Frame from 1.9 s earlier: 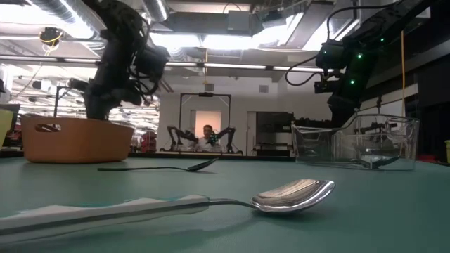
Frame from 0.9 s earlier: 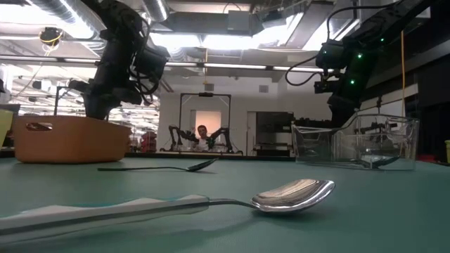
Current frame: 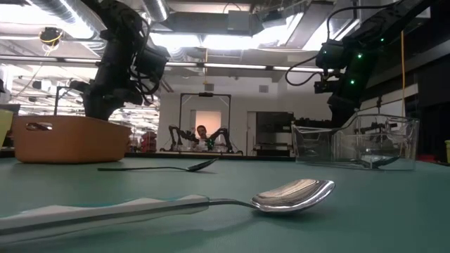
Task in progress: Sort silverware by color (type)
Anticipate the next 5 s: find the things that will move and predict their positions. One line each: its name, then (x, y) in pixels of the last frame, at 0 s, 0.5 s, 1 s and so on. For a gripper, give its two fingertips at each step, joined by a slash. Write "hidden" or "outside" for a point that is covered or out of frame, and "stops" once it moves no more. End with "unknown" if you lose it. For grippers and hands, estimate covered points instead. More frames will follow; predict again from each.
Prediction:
robot's left gripper: (90, 128)/(95, 129) (95, 129)/(99, 130) (100, 120)/(104, 120) (132, 96)/(137, 94) (191, 69)/(195, 63) (224, 72)/(229, 59) (255, 44)/(265, 23) (218, 113)/(227, 100) (179, 158)/(183, 157) (152, 223)/(153, 233) (158, 223)/(160, 232)

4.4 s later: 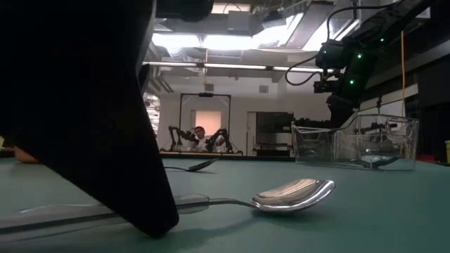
silver spoon with white handle: (163, 208) (166, 209) (170, 209) (173, 189) (174, 89) (250, 15) (187, 18) (125, 20) hidden hidden hidden
robot's left gripper: (157, 218)/(159, 227) (156, 224)/(157, 234) (165, 223)/(165, 225) (168, 217)/(168, 218) (188, 104)/(189, 103) outside outside outside outside outside outside

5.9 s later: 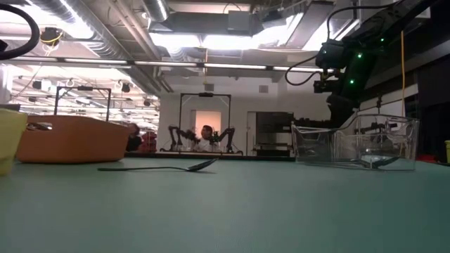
robot's left gripper: outside outside outside outside outside outside (57, 47)/(59, 41) (144, 63)/(147, 64) (141, 65)/(142, 65) (107, 47)/(106, 44) (94, 42)/(92, 38)
robot's right gripper: (330, 134)/(331, 133) (330, 134)/(331, 133) (330, 134)/(331, 133) (330, 134)/(331, 133) (330, 134)/(331, 133) (317, 108)/(318, 107) (280, 72)/(281, 74) (249, 54)/(248, 58) (217, 84)/(217, 87) (194, 105)/(194, 108) (162, 121)/(163, 123)

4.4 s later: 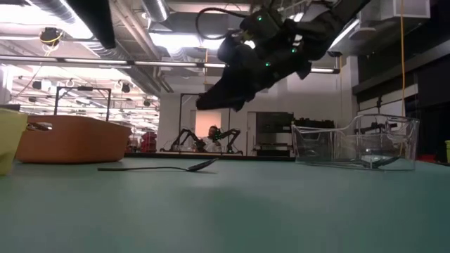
black spoon: (163, 167) (163, 167) (163, 167) (163, 167) (164, 167) (165, 167) (164, 167) (165, 154) (186, 110) (213, 59) hidden
robot's left gripper: (113, 50)/(112, 47) (95, 42)/(93, 38) (94, 41)/(92, 37) (95, 41)/(93, 37) (96, 41)/(95, 36) (107, 45)/(108, 41) (123, 48)/(126, 44) outside outside outside outside
robot's right gripper: (199, 104)/(199, 106) (165, 109)/(166, 112) (165, 142)/(166, 143) (169, 168)/(170, 168) (171, 175)/(172, 174) (172, 176)/(172, 176) (171, 173)/(171, 173) (168, 159)/(168, 159) (175, 120)/(175, 120) (204, 64)/(204, 64) (236, 4)/(236, 5)

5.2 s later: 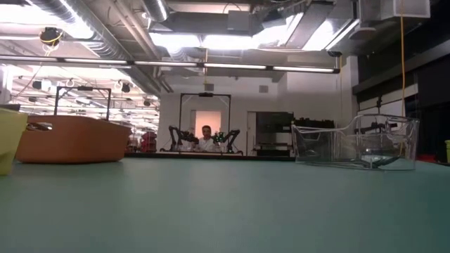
black spoon: hidden hidden hidden hidden hidden hidden (345, 40) (349, 85) (353, 130) (357, 151) (359, 157)
robot's left gripper: outside outside (132, 36)/(129, 30) (122, 52)/(118, 47) (119, 62)/(116, 57) stops
robot's right gripper: outside outside outside outside outside (340, 13)/(340, 13) (337, 40)/(337, 40) (337, 96)/(337, 96) (349, 139)/(349, 139) (361, 157)/(361, 157) (361, 160)/(361, 160)

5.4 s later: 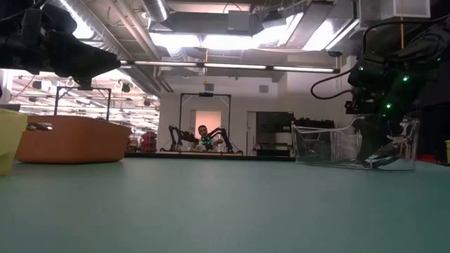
robot's right gripper: (361, 160)/(361, 160) (360, 160)/(362, 159) (360, 160)/(362, 159) (360, 159)/(360, 159) (325, 121)/(325, 121) (297, 87)/(297, 87) (287, 52)/(287, 52) (289, 34)/(289, 34) (290, 34)/(290, 34) (298, 16)/(298, 17) (318, 33)/(318, 33)

